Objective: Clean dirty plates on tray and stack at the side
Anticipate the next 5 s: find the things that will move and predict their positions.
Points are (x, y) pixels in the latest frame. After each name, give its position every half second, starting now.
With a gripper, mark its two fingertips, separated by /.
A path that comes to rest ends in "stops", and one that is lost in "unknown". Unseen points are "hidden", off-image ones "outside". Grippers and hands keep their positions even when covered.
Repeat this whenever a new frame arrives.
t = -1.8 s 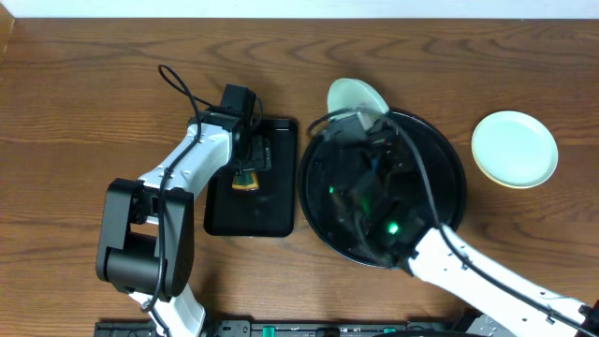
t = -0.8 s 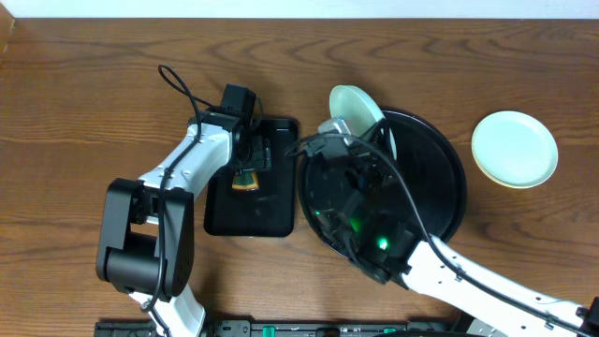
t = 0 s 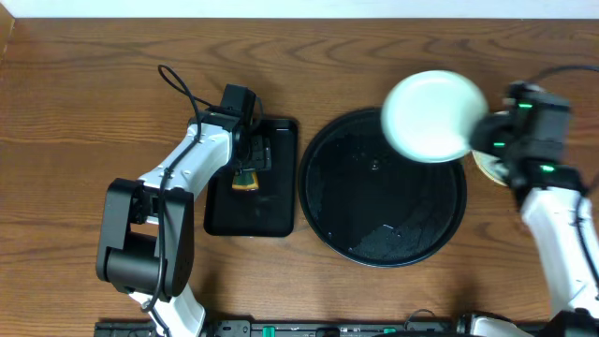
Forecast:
pale green plate: (434, 116) (524, 134) (514, 147) stops
robot's right gripper: (487, 121)/(487, 121) (562, 161)/(562, 161) (544, 158)/(564, 178) (475, 114)/(509, 122) (407, 124)/(449, 117) (407, 125)/(449, 117) (407, 129)/(450, 120) (437, 147)/(496, 130) (435, 181)/(495, 168) (426, 194)/(480, 181) (422, 199)/(474, 186)

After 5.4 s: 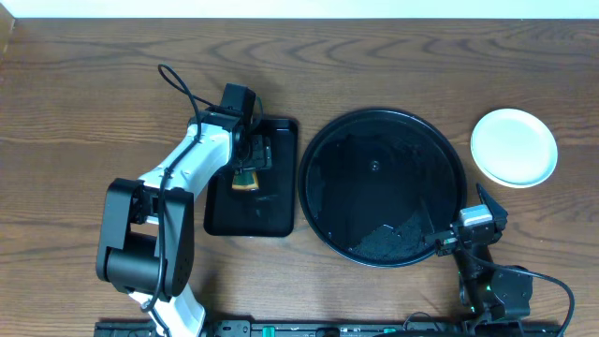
robot's left gripper: (230, 167)/(263, 162) (230, 167)/(263, 162) (229, 164)/(263, 158) (190, 127)/(234, 119) (124, 215)/(171, 201) (106, 187)/(147, 179) (130, 181)/(165, 174) (152, 186)/(181, 176) (165, 197)/(201, 188) (167, 195)/(208, 192) (167, 195)/(208, 192)

